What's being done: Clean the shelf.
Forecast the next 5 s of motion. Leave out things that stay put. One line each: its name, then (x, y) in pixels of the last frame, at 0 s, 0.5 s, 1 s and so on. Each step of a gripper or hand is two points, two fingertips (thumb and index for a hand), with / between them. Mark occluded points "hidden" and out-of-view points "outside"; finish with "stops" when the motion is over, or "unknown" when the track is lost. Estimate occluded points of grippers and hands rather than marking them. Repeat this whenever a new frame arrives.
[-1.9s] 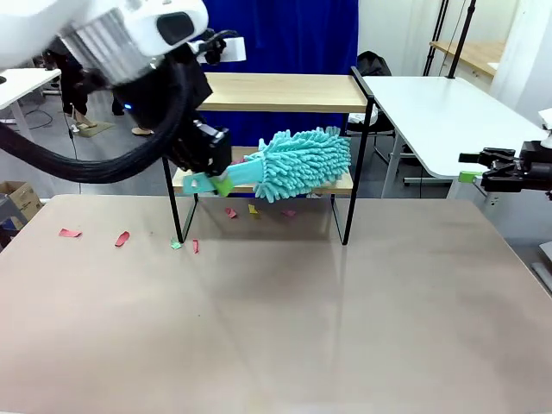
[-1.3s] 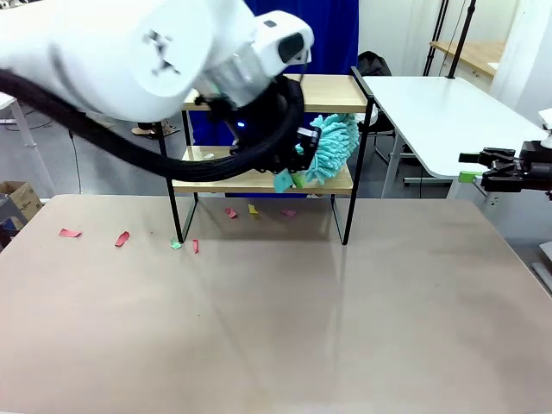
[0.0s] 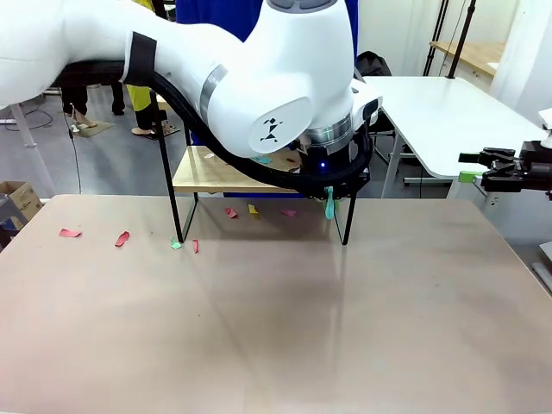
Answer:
turquoise microfiber duster: (328, 171) (281, 172) (234, 174) (197, 173) (196, 165) (198, 163) (210, 183) (190, 205) (147, 230) (104, 254) (95, 259)
blue paper scrap: (262, 160) hidden hidden hidden hidden (161, 214) stops
white paper scrap: (209, 156) hidden hidden hidden hidden hidden hidden hidden hidden (186, 197) (186, 197)
orange paper scrap: (291, 160) hidden hidden hidden hidden (159, 236) stops
robot's left gripper: (337, 206)/(330, 206) (330, 207)/(324, 207) (265, 210)/(258, 210) (182, 217)/(174, 217) (181, 209)/(174, 209) (200, 191)/(193, 190) (179, 202)/(173, 200) (55, 241)/(53, 237) outside stops

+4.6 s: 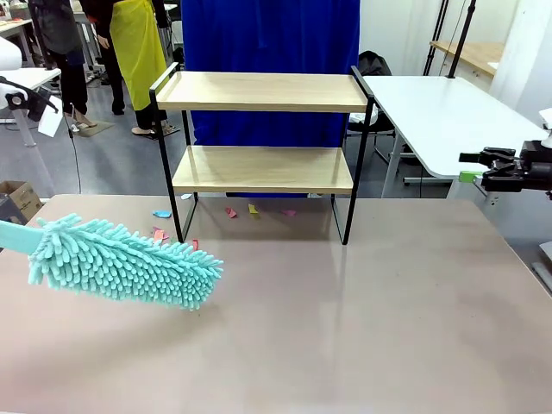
turquoise microfiber duster: (95, 259) (95, 259) (95, 259) (95, 259) (95, 259) (95, 259) (101, 258) (184, 242) (268, 232) (295, 232) (307, 236)
robot's left gripper: outside outside outside outside outside outside outside (82, 255)/(77, 251) (237, 257)/(229, 255) (245, 254)/(237, 252) (297, 268)/(289, 267)

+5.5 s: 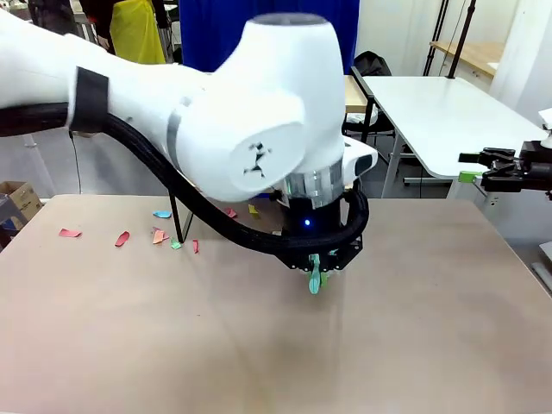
turquoise microfiber duster: (314, 243) (314, 237) (321, 227) (321, 232) (311, 233) (274, 233) (225, 235) (195, 234) (190, 234) (168, 251) (145, 267)
blue paper scrap: (161, 214) (161, 214) (161, 214) (161, 214) (161, 214) hidden hidden hidden (150, 214) stops
red paper scrap: (230, 212) hidden (230, 212) (230, 212) hidden hidden hidden hidden hidden hidden (157, 219)
yellow paper scrap: (253, 210) hidden hidden hidden hidden hidden hidden (151, 222) stops
pink paper scrap: hidden hidden (288, 213) hidden hidden hidden hidden hidden hidden hidden (174, 219)
robot's left gripper: (324, 281)/(316, 281) (320, 267)/(313, 267) (330, 256)/(324, 256) (332, 266)/(326, 266) (329, 268)/(323, 268) (266, 271)/(260, 271) (196, 278)/(189, 279) (194, 273)/(188, 274) (195, 264)/(189, 264) (163, 278)/(156, 276) (60, 297)/(55, 293)

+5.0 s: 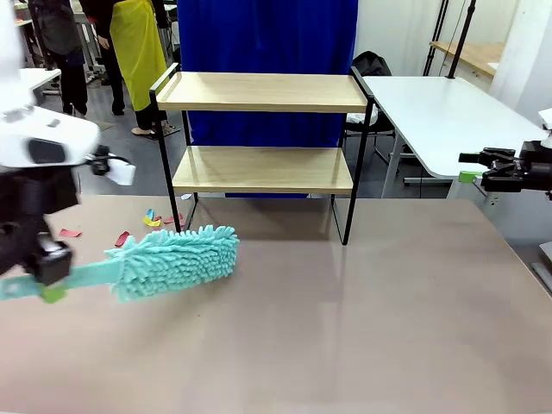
turquoise microfiber duster: (145, 267) (128, 271) (122, 272) (121, 273) (167, 250) (230, 226) (261, 227) (267, 229) stops
robot's left gripper: (60, 297)/(55, 293) outside outside outside (47, 262)/(47, 257) (142, 244)/(142, 239) (155, 249)/(156, 244) stops
robot's right gripper: (459, 159)/(460, 175) (459, 159)/(460, 175) (459, 159)/(460, 175) (459, 159)/(460, 175) (440, 124)/(444, 139) (399, 145)/(409, 154) (406, 148)/(421, 151) (395, 167)/(408, 177) (386, 206)/(397, 230) (378, 209)/(388, 234) (367, 208)/(378, 232)

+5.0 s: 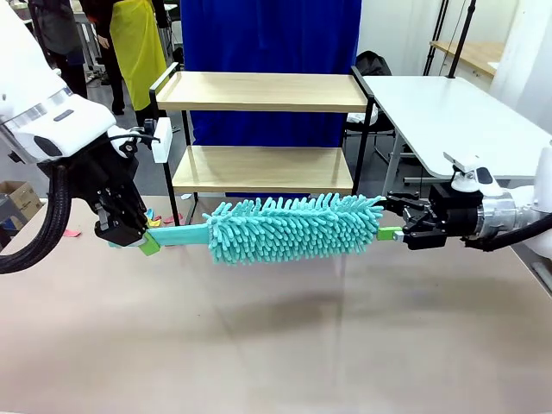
turquoise microfiber duster: (267, 229) (267, 229) (267, 229) (267, 229) (267, 230) (267, 230) (267, 231) (267, 231) (268, 224) (274, 96) (376, 17)
robot's left gripper: (154, 250)/(155, 245) (154, 250)/(155, 245) (154, 250)/(155, 245) (154, 250)/(155, 245) (153, 250)/(154, 245) (151, 255)/(154, 237) (136, 226)/(141, 204) (25, 203)/(44, 167) (11, 204)/(30, 167) stops
robot's right gripper: (367, 208)/(378, 232) (343, 211)/(354, 235) (329, 217)/(338, 235) (328, 222)/(331, 228) (327, 228)/(330, 233) (328, 228)/(331, 232) (328, 229)/(331, 234) (329, 229)/(331, 234) (330, 219)/(332, 224) (351, 103)/(352, 109) outside

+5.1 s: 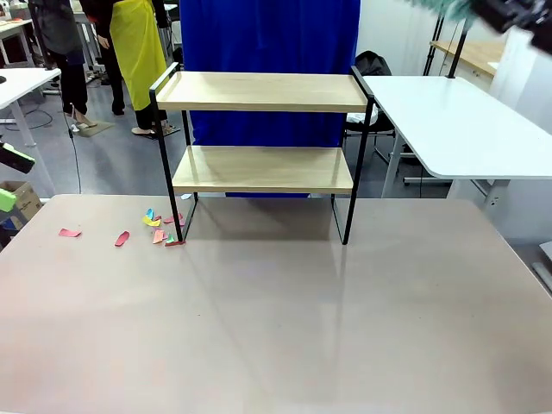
turquoise microfiber duster: (397, 2) hidden (457, 26) (459, 105) (461, 130) (457, 132) stops
human hand: outside outside outside outside outside outside outside (420, 109)/(402, 142) (418, 105)/(397, 128) (415, 105)/(394, 129) (413, 106)/(393, 131)
robot's right gripper: outside outside (506, 44)/(500, 46) (492, 128)/(487, 128) (484, 151)/(480, 152) (487, 147)/(483, 148) (486, 149)/(481, 150) (486, 150)/(481, 151) (486, 149)/(482, 150) (497, 150)/(476, 154) (514, 125)/(495, 125)

